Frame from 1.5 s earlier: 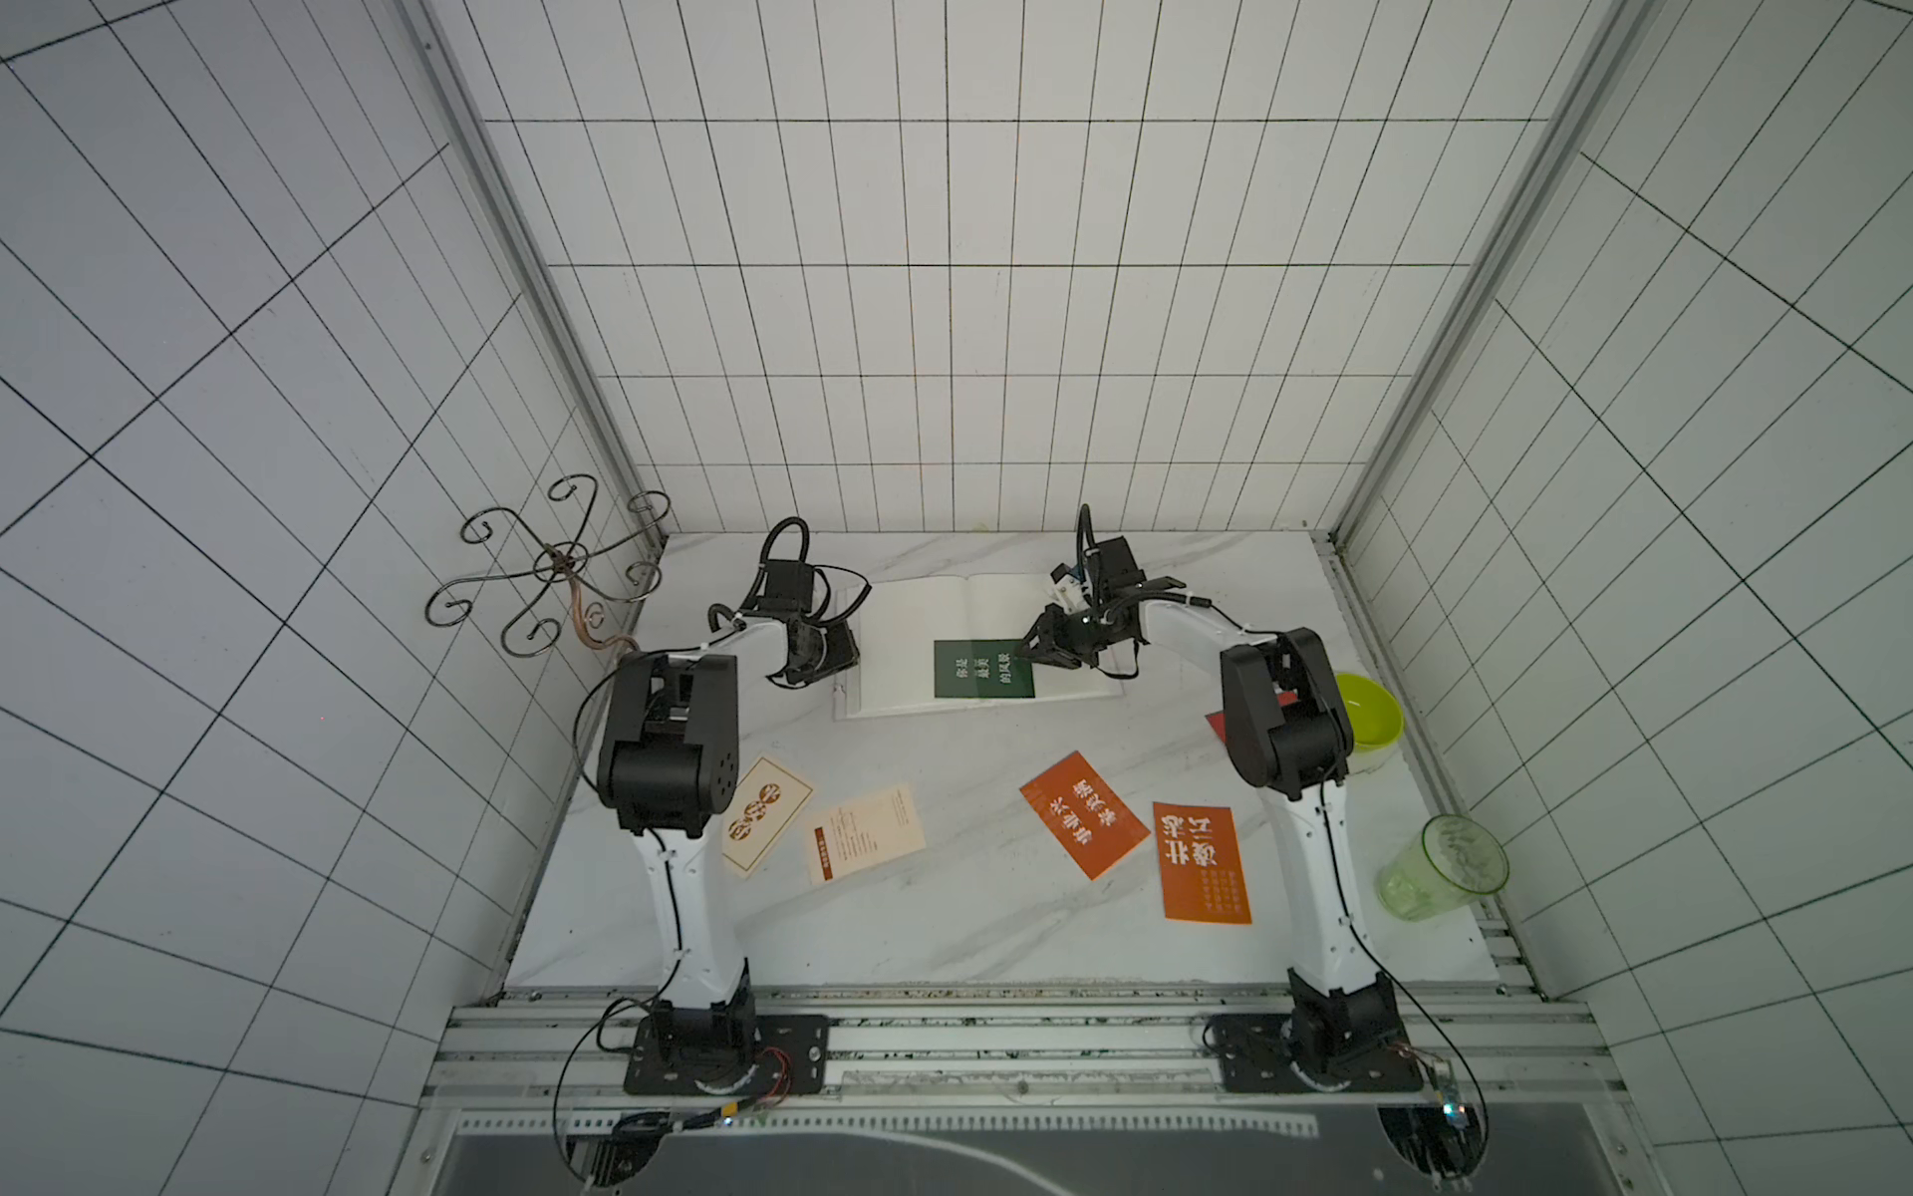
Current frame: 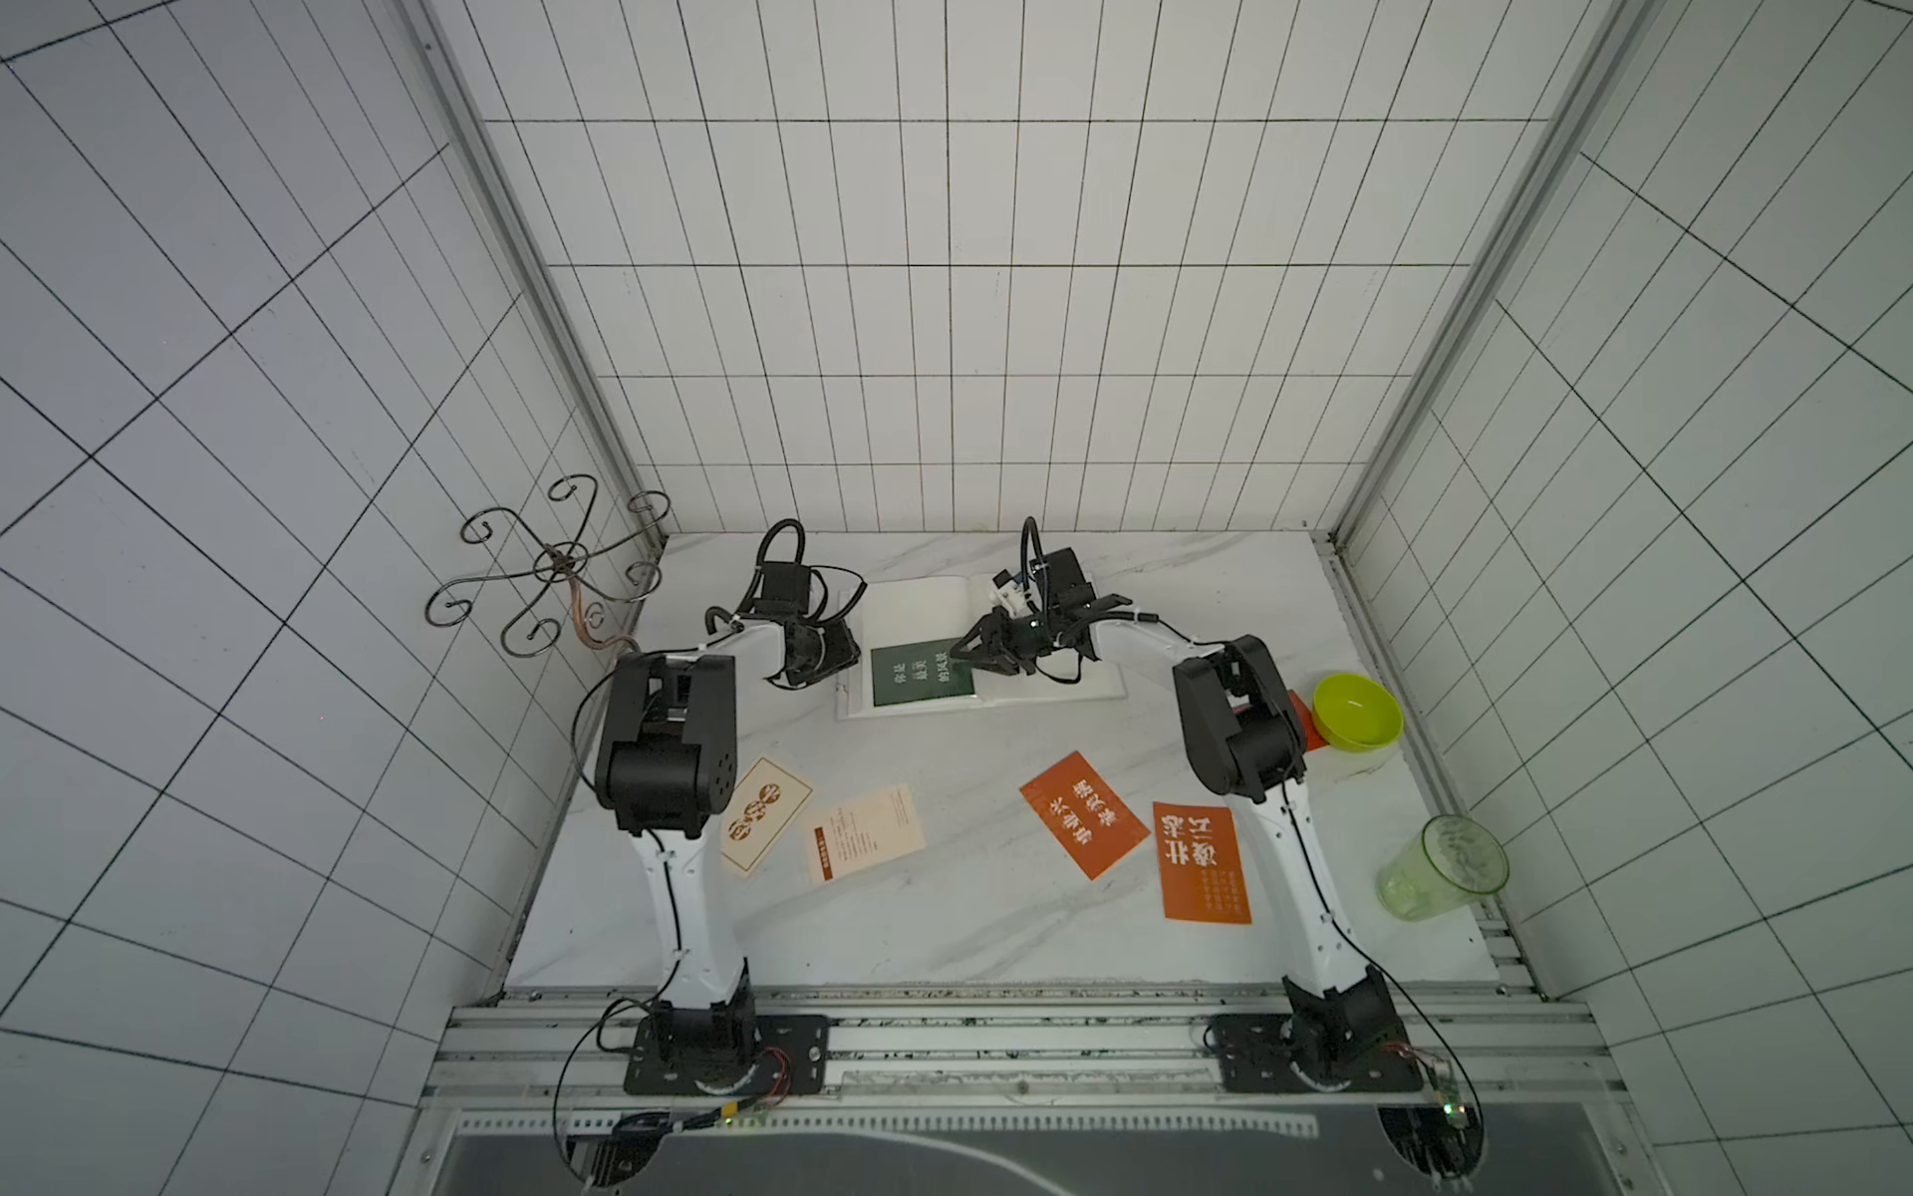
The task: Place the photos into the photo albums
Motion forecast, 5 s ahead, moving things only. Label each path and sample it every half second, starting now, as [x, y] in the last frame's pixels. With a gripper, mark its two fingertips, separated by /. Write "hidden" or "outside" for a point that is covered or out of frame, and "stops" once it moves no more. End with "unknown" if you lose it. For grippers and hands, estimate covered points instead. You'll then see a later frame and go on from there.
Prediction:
robot's left gripper: [839, 663]/[861, 653] [837, 663]/[858, 652] [814, 632]/[836, 621] [846, 625]/[869, 616] [1019, 711]/[1044, 716] [1052, 787]/[1077, 795] stops
robot's right gripper: [951, 652]/[960, 660] [950, 652]/[961, 660] [991, 610]/[1007, 618] [1032, 661]/[1050, 668] [1108, 753]/[1128, 762] [1136, 804]/[1155, 816] [1130, 806]/[1149, 818] [1134, 818]/[1154, 831] [1133, 825]/[1152, 841] [1131, 829]/[1141, 840] [1131, 824]/[1136, 831]

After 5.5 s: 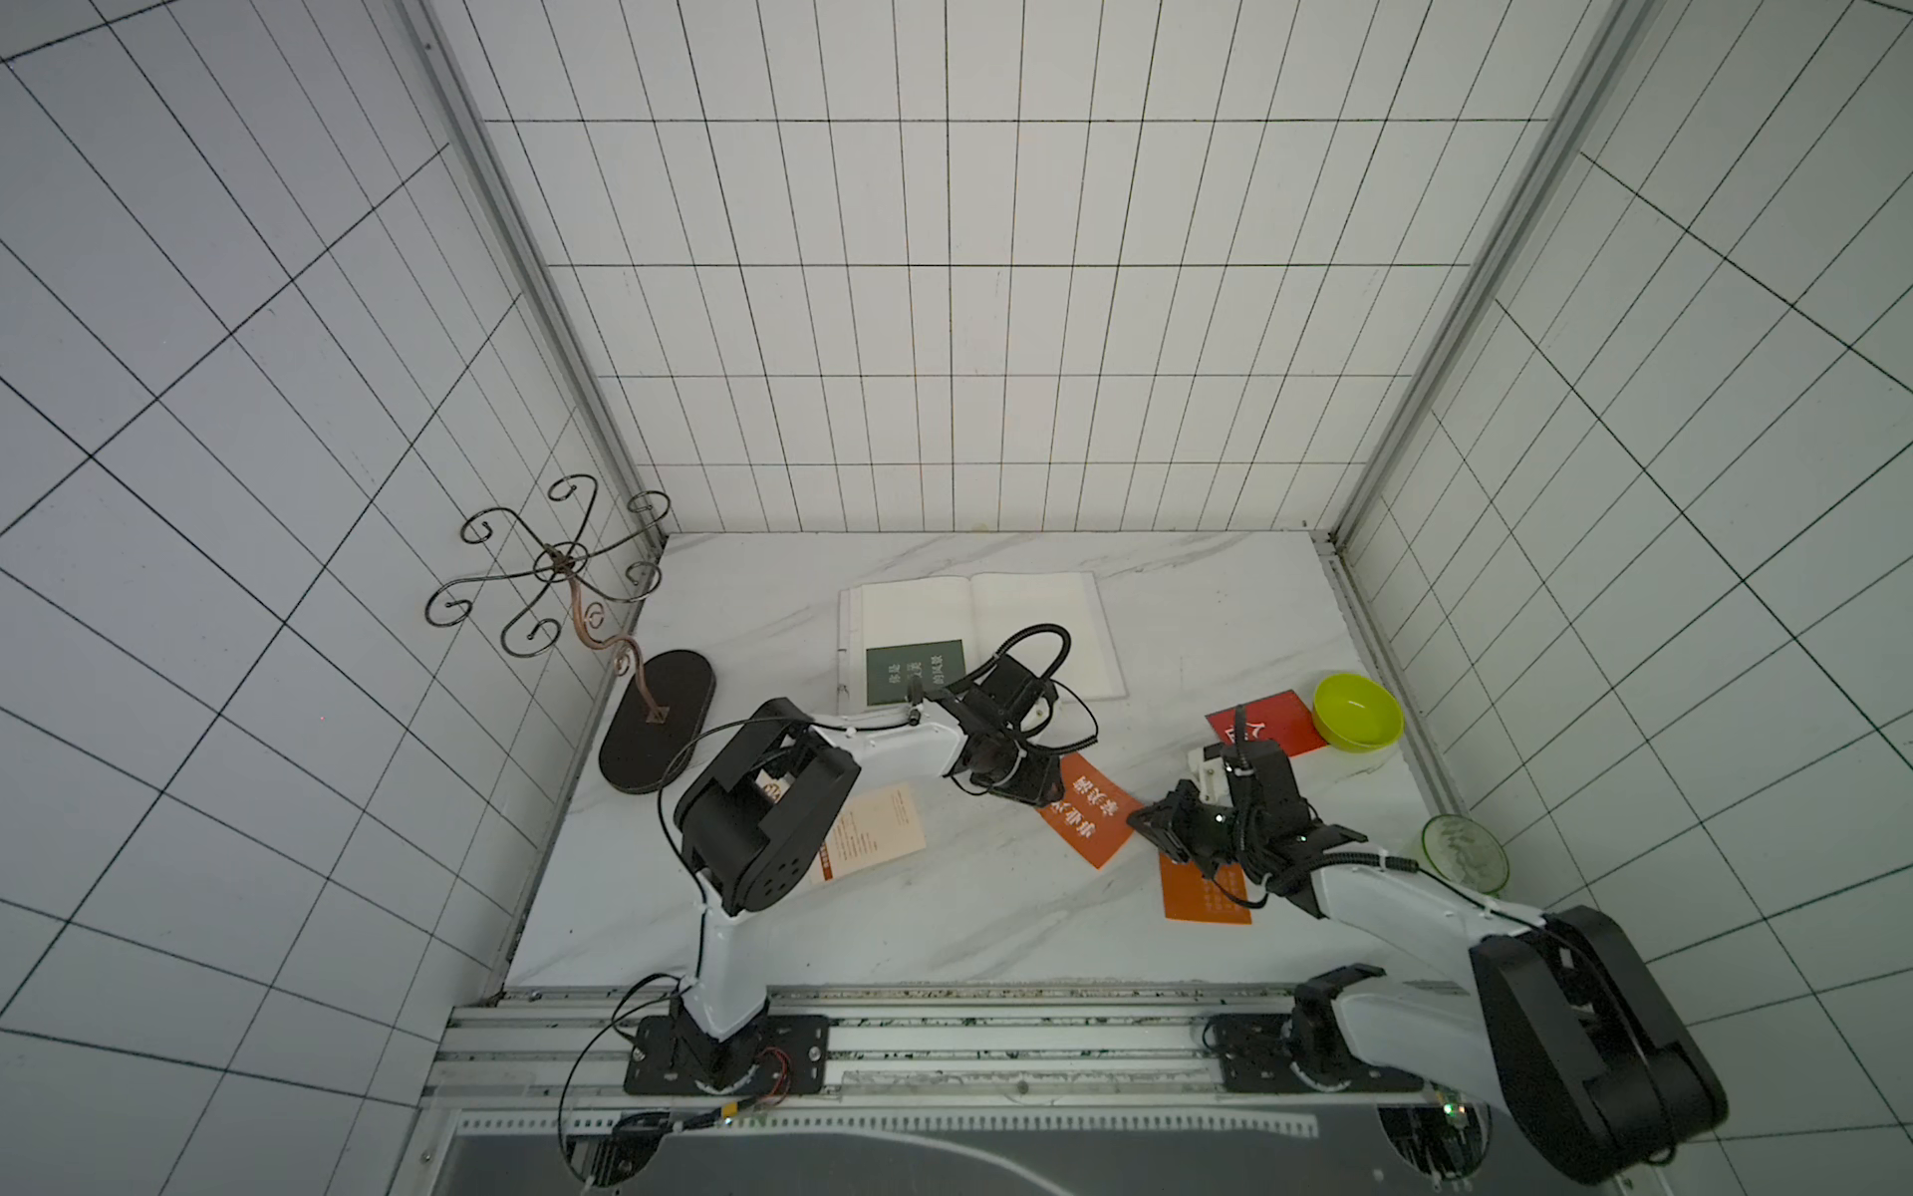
orange photo card with white characters: [1088, 810] [1078, 755] [1061, 719] [1049, 704] [1049, 714] [1049, 725] [1049, 721] [1057, 704] [1058, 664] [1052, 632] [1044, 601]
robot's left gripper: [1037, 788]/[1061, 795] [984, 651]/[1013, 654] [968, 583]/[1001, 608] [1003, 629]/[1019, 666] [1005, 645]/[1017, 676] [999, 644]/[1012, 671] [1012, 677]/[1012, 678] [1012, 669]/[1012, 671] [1008, 628]/[1008, 629] [991, 597]/[996, 606] [938, 557]/[966, 579]
robot's right gripper: [1129, 820]/[1130, 820] [1125, 766]/[1125, 766] [1106, 711]/[1106, 711] [1108, 704]/[1108, 703] [1106, 710]/[1106, 709] [1109, 718]/[1109, 718] [1113, 712]/[1113, 711] [1115, 704]/[1119, 685] [1108, 661]/[1111, 646] [1105, 635]/[1105, 635] [1096, 609]/[1096, 609]

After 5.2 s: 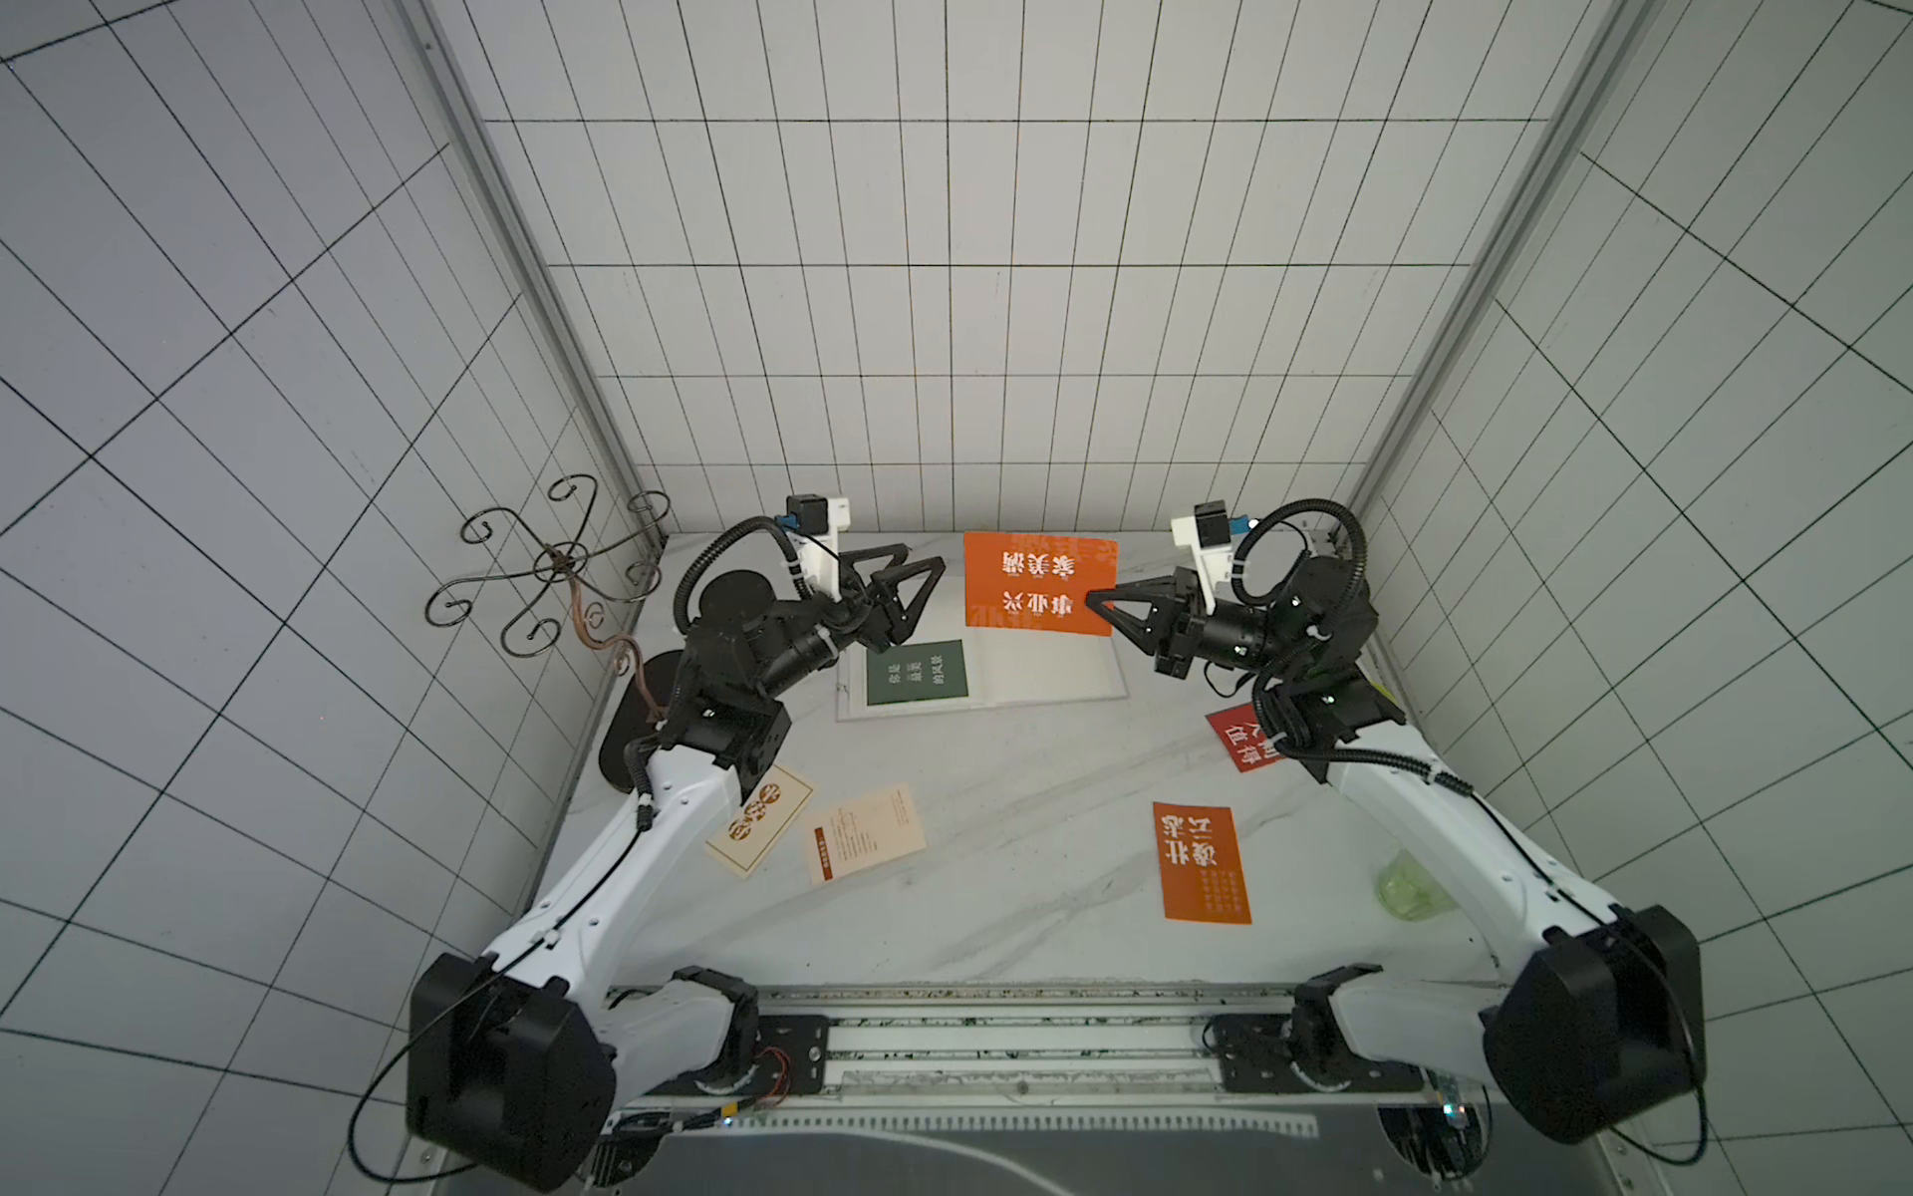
orange photo card with white characters: [1040, 583] [1026, 558] [1012, 534] [997, 546] [1002, 555] [1013, 590] [1019, 589] [1016, 595] [1014, 601] [1003, 603] [997, 607]
robot's left gripper: [904, 548]/[939, 561] [886, 536]/[927, 541] [879, 545]/[921, 549] [869, 565]/[901, 560] [869, 588]/[900, 581] [878, 613]/[907, 605] [890, 626]/[918, 618] [879, 633]/[909, 625] [876, 634]/[905, 625] [876, 633]/[904, 624] [856, 631]/[886, 621]
robot's right gripper: [1090, 591]/[1090, 591] [1079, 562]/[1079, 561] [1055, 543]/[1055, 543] [1031, 557]/[1032, 557] [1036, 561]/[1036, 561] [1042, 592]/[1043, 593] [1048, 588]/[1048, 588] [1044, 596]/[1045, 596] [1042, 601]/[1043, 601] [1032, 604]/[1032, 605] [1029, 611]/[1029, 612]

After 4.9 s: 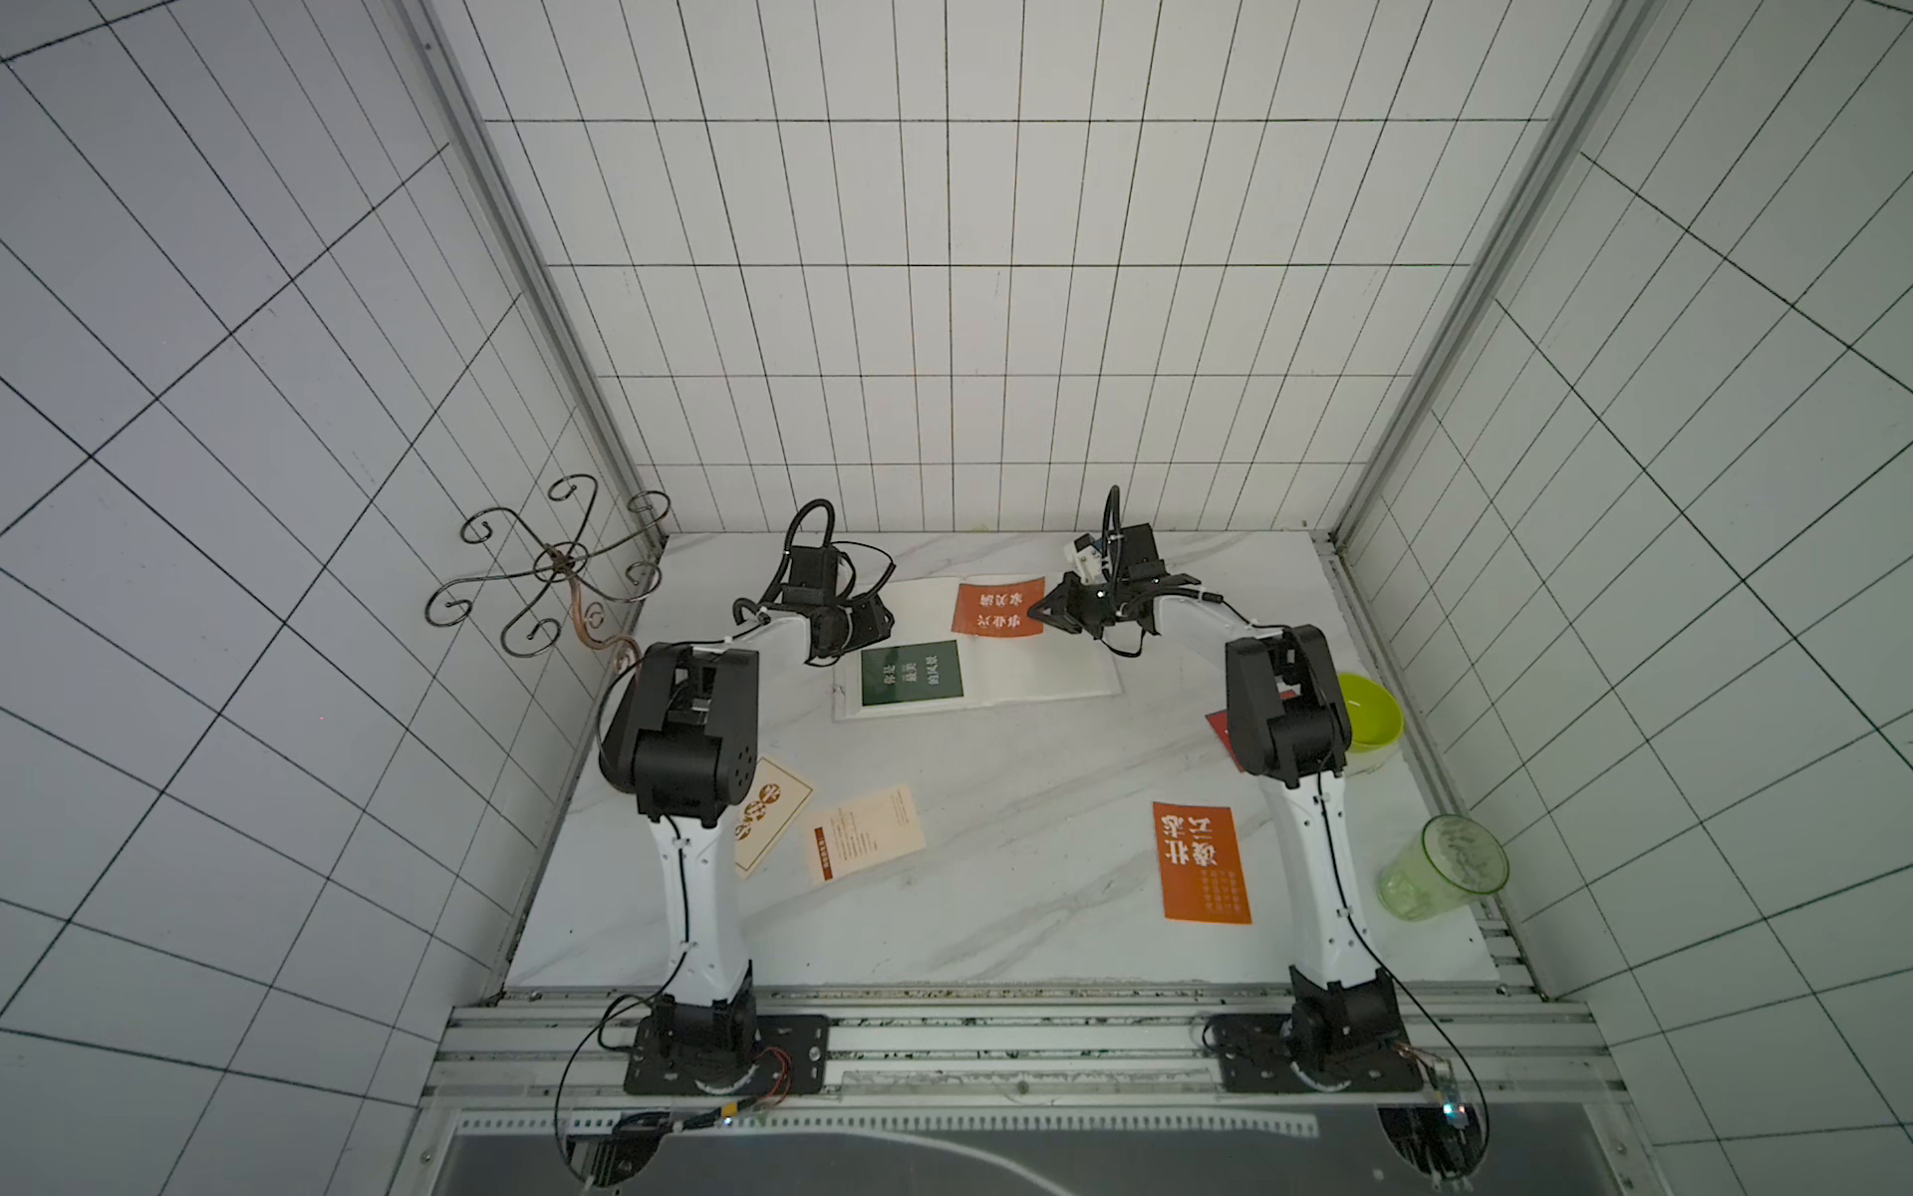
orange photo card with white characters: [998, 607] [992, 607] [983, 605] [977, 605] [977, 607] [977, 607] [974, 607] [962, 607] [950, 607] [939, 609] [930, 610]
robot's right gripper: [1029, 611]/[1030, 612] [1024, 608]/[1025, 609] [1011, 605]/[1011, 605] [1009, 602]/[1016, 608] [1025, 588]/[1029, 591] [1022, 592]/[1025, 596] [1025, 593]/[1026, 594] [1010, 595]/[1010, 596] [991, 591]/[993, 592] [966, 591]/[969, 595] [965, 592]/[968, 596]

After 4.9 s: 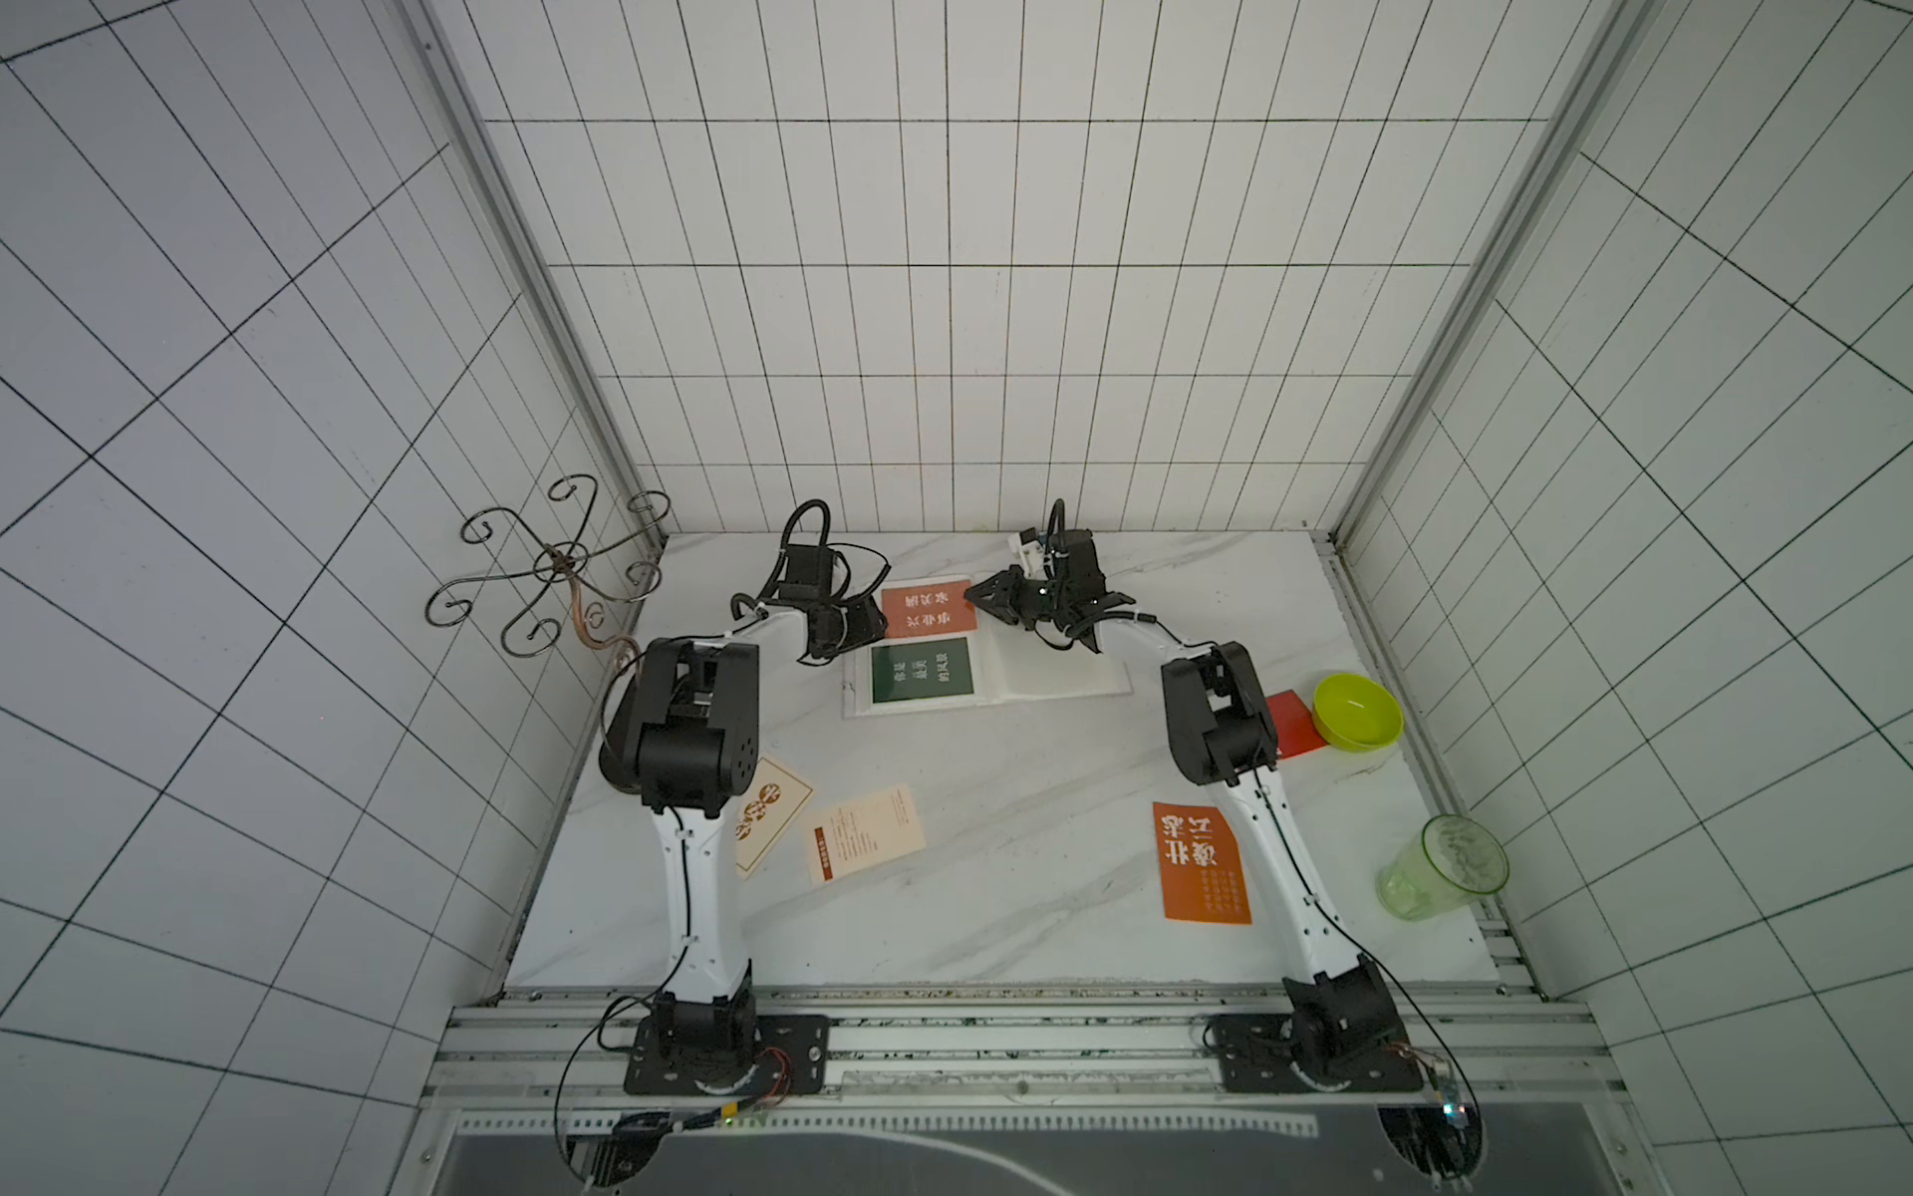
robot's left gripper: [858, 635]/[888, 624] [860, 634]/[889, 622] [861, 633]/[890, 620] [872, 633]/[903, 622] [884, 637]/[917, 627] [895, 632]/[927, 624] [966, 591]/[1005, 590] [1039, 620]/[1080, 628] [1045, 661]/[1083, 674] [1043, 674]/[1077, 691] [1062, 655]/[1101, 670]
robot's right gripper: [965, 592]/[968, 596] [965, 594]/[968, 598] [965, 579]/[976, 590] [1025, 541]/[1041, 553] [1057, 555]/[1075, 568] [1081, 579]/[1102, 590] [1125, 596]/[1152, 604] [1147, 646]/[1176, 653] [1156, 659]/[1186, 666] stops

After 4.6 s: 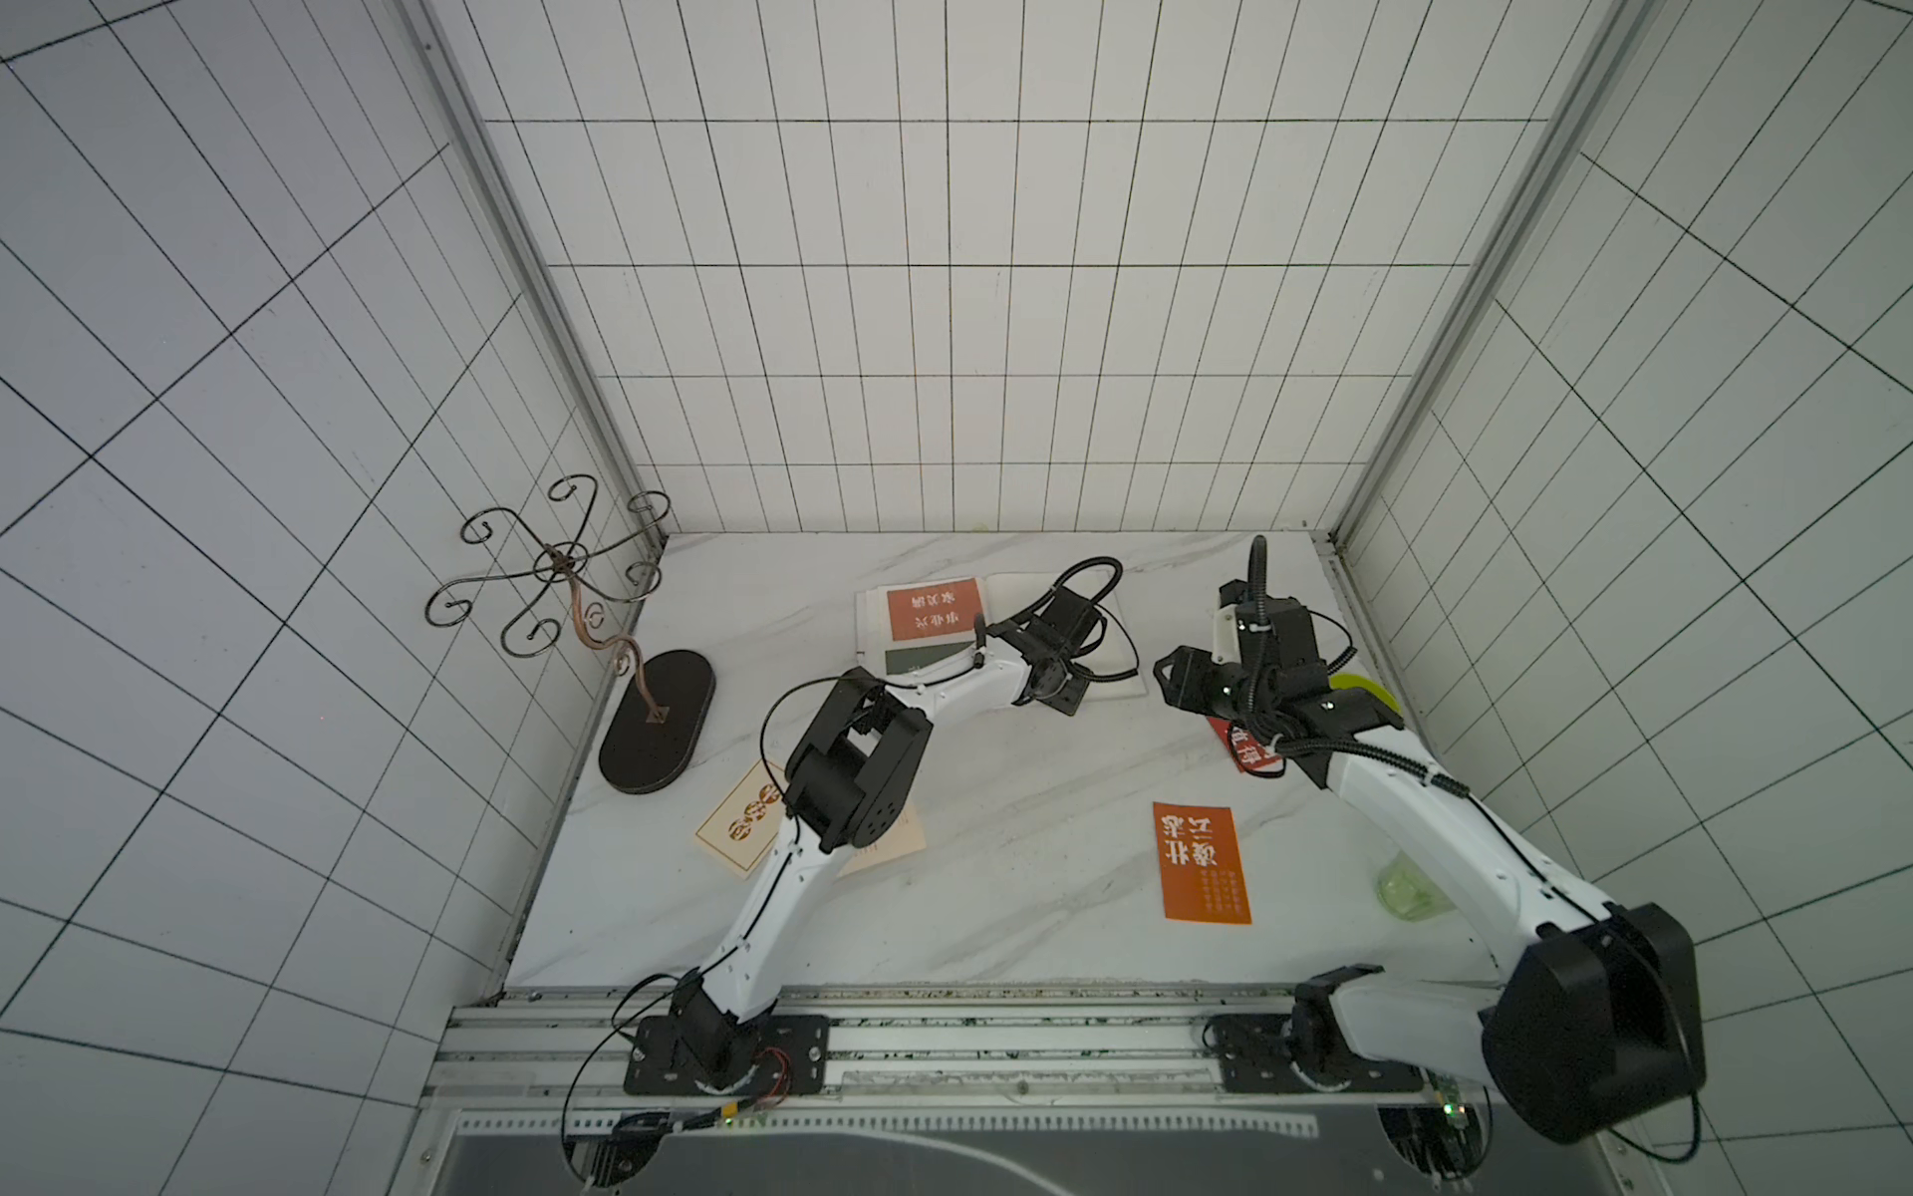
robot's left gripper: [1042, 675]/[1077, 692] [1073, 646]/[1113, 661] [1087, 665]/[1124, 684] [1095, 669]/[1113, 679] [1096, 668]/[1134, 687] [1102, 673]/[1127, 689] [1111, 678]/[1113, 678] [1106, 686]/[1107, 687] [1053, 690]/[1054, 691] [940, 641]/[941, 641] [860, 666]/[885, 654]
robot's right gripper: [1154, 669]/[1185, 675] [1153, 671]/[1183, 677] [1157, 668]/[1188, 673] [1158, 668]/[1188, 673] [1160, 667]/[1190, 672] [1160, 667]/[1190, 672] [1160, 667]/[1190, 672] [1157, 668]/[1187, 672] [1117, 659]/[1143, 664] [1121, 681]/[1147, 688] [1127, 683]/[1153, 691]

